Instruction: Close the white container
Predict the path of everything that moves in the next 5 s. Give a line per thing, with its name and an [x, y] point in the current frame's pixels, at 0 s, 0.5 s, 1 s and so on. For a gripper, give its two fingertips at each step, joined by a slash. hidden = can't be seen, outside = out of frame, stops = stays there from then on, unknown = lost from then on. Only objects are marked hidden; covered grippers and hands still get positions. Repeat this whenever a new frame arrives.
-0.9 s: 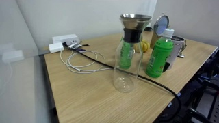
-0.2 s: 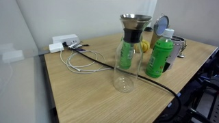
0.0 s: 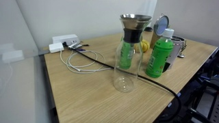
white container's hinged lid: [162, 25] [162, 25] [162, 25] [162, 25] [162, 25] [162, 25] [162, 25] [162, 25] [165, 25] [167, 25] [167, 25]
gripper: outside outside [164, 3]/[156, 3] [164, 12]/[156, 13] [164, 16]/[157, 18] [158, 18]/[154, 20] [154, 18]/[154, 18] [157, 18]/[157, 18] [166, 19]/[166, 19] [179, 16]/[178, 16] [176, 13]/[176, 13]

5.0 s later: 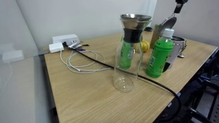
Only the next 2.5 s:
white container's hinged lid: [167, 25] [167, 25] [168, 26] [169, 28] [177, 36] [177, 36]
gripper: [176, 13]/[176, 13] [170, 14]/[170, 14] [169, 17]/[169, 17] [170, 17]/[170, 17] [184, 22]/[184, 22] [189, 18]/[189, 18]

